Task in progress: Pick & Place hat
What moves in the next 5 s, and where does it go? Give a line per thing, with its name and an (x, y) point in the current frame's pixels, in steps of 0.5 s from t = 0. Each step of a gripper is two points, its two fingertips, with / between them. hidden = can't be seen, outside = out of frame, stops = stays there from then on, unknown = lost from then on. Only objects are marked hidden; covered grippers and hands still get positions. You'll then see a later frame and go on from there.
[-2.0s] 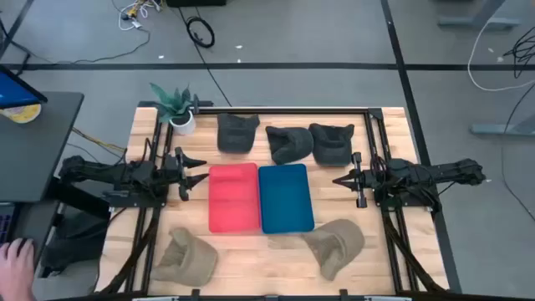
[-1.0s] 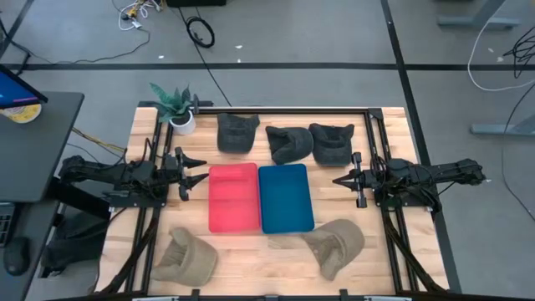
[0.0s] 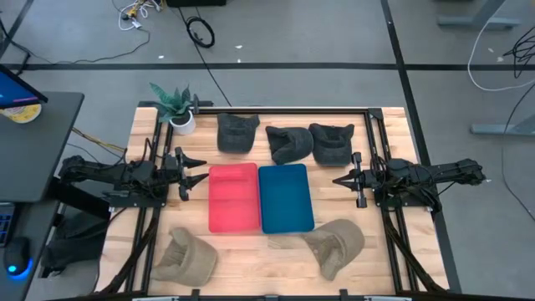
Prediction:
robot's right gripper: (333, 182)/(333, 181) (333, 182)/(333, 181) (333, 182)/(333, 181) (333, 182)/(333, 181) (333, 182)/(333, 181) (333, 179)/(333, 179) (345, 148)/(345, 147) (386, 117)/(386, 116) (419, 98)/(419, 98) (405, 66)/(405, 66) (399, 59)/(400, 59)

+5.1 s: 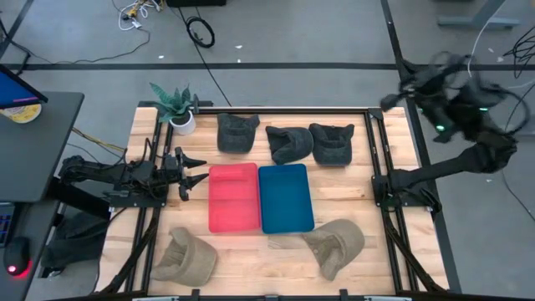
black cap: (332, 144) (332, 144) (332, 144) (332, 144) (332, 144) (332, 144) (333, 143) (332, 142) (326, 143) (318, 147) (302, 168)
robot's right gripper: (390, 57)/(391, 57) (337, 73)/(338, 73) (334, 104)/(335, 102) (333, 126)/(336, 116) (334, 145)/(337, 135) (333, 150)/(335, 141) (330, 146)/(331, 142) (337, 140)/(337, 140) (334, 137)/(334, 137) (317, 148)/(317, 148) (299, 174)/(299, 174)

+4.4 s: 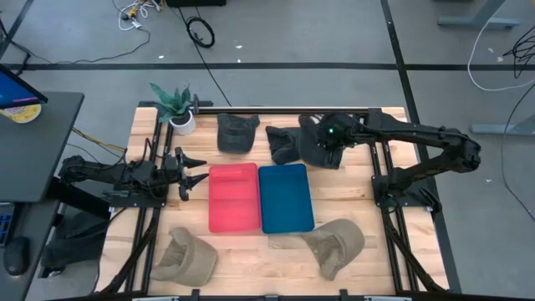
black cap: (321, 143) (305, 164) (289, 185) (287, 195) (288, 203) stops
robot's right gripper: (321, 145)/(321, 145) (302, 169)/(302, 168) (289, 189)/(289, 189) (287, 199)/(287, 199) (289, 207)/(289, 207) (290, 211)/(290, 210) (289, 212)/(289, 207) (289, 214)/(290, 201) (285, 202)/(287, 189) (284, 170)/(289, 160) (284, 137)/(293, 133)

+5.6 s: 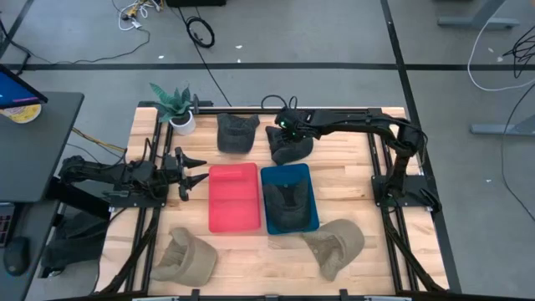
black cap: (289, 144) (289, 144) (288, 135) (288, 135) (288, 161) (286, 180) (287, 185) (289, 186) stops
robot's right gripper: (284, 137)/(293, 134) (287, 140)/(294, 137) (292, 128)/(293, 128) (292, 125)/(292, 125) (294, 161)/(294, 161) (292, 177)/(292, 177) (293, 185)/(293, 185) (294, 186)/(294, 185) (292, 188)/(292, 180) (286, 185)/(285, 172) (287, 177)/(287, 163)

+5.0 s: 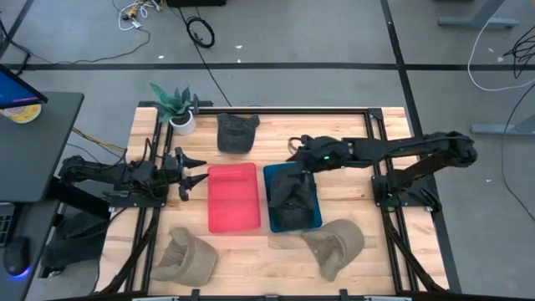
robot's left gripper: (207, 163)/(209, 174) (207, 164)/(209, 176) (206, 159)/(208, 170) (204, 154)/(207, 166) (202, 151)/(206, 163) (198, 138)/(202, 149) (217, 118)/(223, 129) (229, 108)/(232, 119) (238, 117)/(239, 127) (233, 122)/(235, 132) (234, 131)/(235, 138)
robot's right gripper: (287, 177)/(287, 163) (314, 172)/(313, 158) (328, 180)/(325, 165) (329, 180)/(326, 166) (331, 178)/(329, 163) (334, 180)/(331, 165) (332, 177)/(330, 162) (330, 175)/(328, 161) stops

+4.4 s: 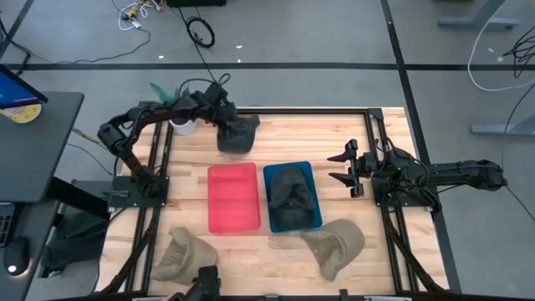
black cap: (237, 133) (240, 131) (243, 130) (246, 128) (256, 135) (265, 141) (266, 145) (267, 148) (266, 150) stops
robot's left gripper: (234, 122)/(236, 131) (233, 129)/(234, 137) (238, 136)/(238, 136) (246, 130)/(246, 130) (252, 138)/(252, 138) (261, 141)/(261, 141) (261, 145)/(261, 145) (262, 152)/(262, 152) (262, 152)/(262, 152) (263, 151)/(263, 154) (261, 147)/(260, 160)
robot's right gripper: (328, 173)/(327, 159) (328, 173)/(327, 159) (328, 171)/(327, 158) (329, 165)/(329, 152) (335, 163)/(334, 149) (311, 159)/(313, 145) (281, 156)/(284, 142) (267, 156)/(270, 142) (266, 154)/(267, 149) (267, 154)/(267, 154) (269, 156)/(269, 155)

